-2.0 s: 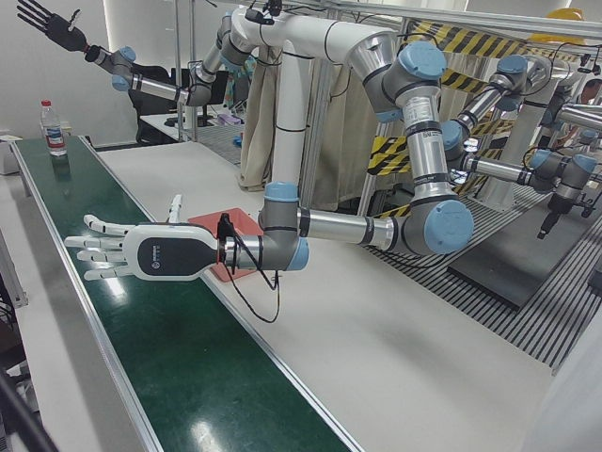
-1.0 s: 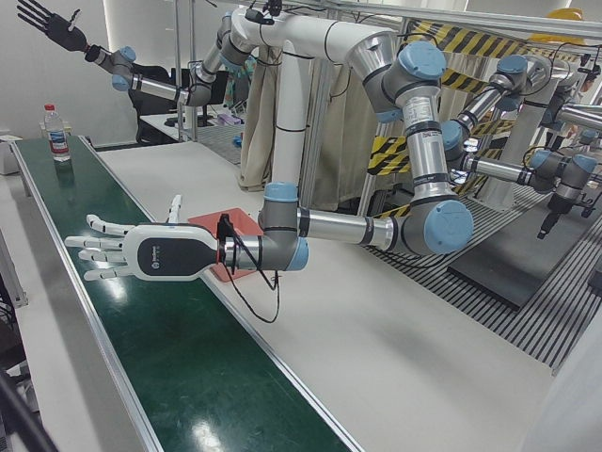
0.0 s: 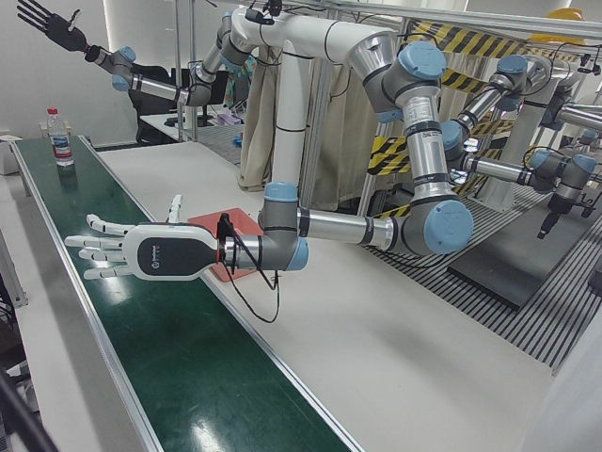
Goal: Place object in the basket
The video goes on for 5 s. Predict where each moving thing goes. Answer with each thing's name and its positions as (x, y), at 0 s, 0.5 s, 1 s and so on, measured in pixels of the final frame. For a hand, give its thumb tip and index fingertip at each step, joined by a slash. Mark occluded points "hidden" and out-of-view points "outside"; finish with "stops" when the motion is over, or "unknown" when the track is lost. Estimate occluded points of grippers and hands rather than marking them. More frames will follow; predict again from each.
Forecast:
clear plastic water bottle with red cap: (59, 138) (62, 141) (64, 144) (66, 147) (68, 150) (70, 152) (72, 155) (74, 159) (77, 162) (79, 166) (82, 169)

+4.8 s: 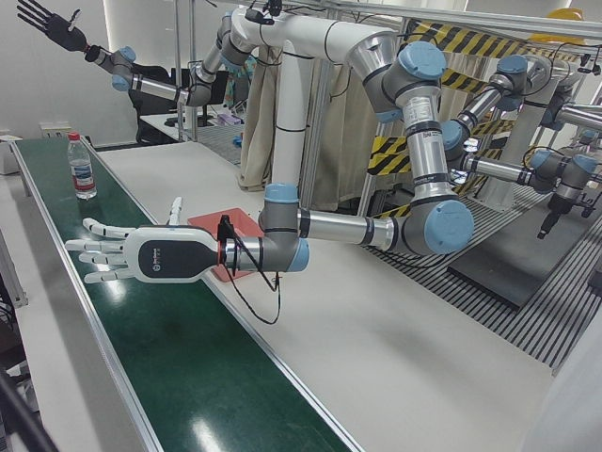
clear plastic water bottle with red cap: (81, 168) (84, 171) (87, 175) (90, 179) (93, 183) (96, 187) (99, 191) (101, 195) (104, 199) (107, 204) (111, 210)
right hand: (179, 200)/(86, 221) (171, 197)/(81, 219) (164, 194)/(76, 216) (159, 193)/(73, 216) (157, 197)/(73, 219) (156, 200)/(73, 223) (153, 204)/(73, 229) (151, 208)/(73, 235) (150, 207)/(72, 236) (151, 199)/(72, 226) (153, 195)/(73, 221)

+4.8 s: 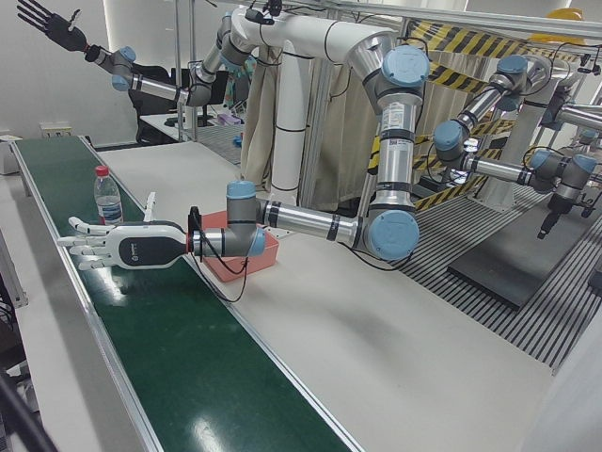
clear plastic water bottle with red cap: (109, 207) (113, 213) (118, 219) (122, 225) (125, 229) (129, 233) (133, 232) (141, 216) (156, 201) (188, 189) (210, 183)
right hand: (152, 194)/(71, 220) (154, 196)/(75, 221) (155, 199)/(78, 222) (155, 201)/(82, 222) (148, 208)/(87, 222) (142, 215)/(92, 221) (138, 216)/(98, 216) (144, 200)/(106, 198) (159, 185)/(123, 183) (191, 175)/(161, 173) (214, 165)/(183, 168)

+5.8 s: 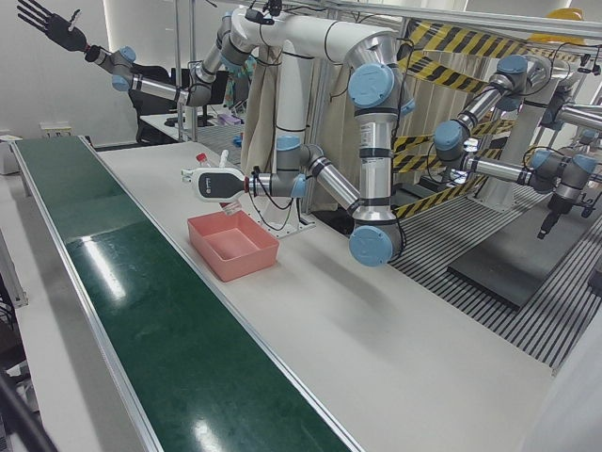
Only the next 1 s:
clear plastic water bottle with red cap: (218, 186) (226, 212) (234, 238)

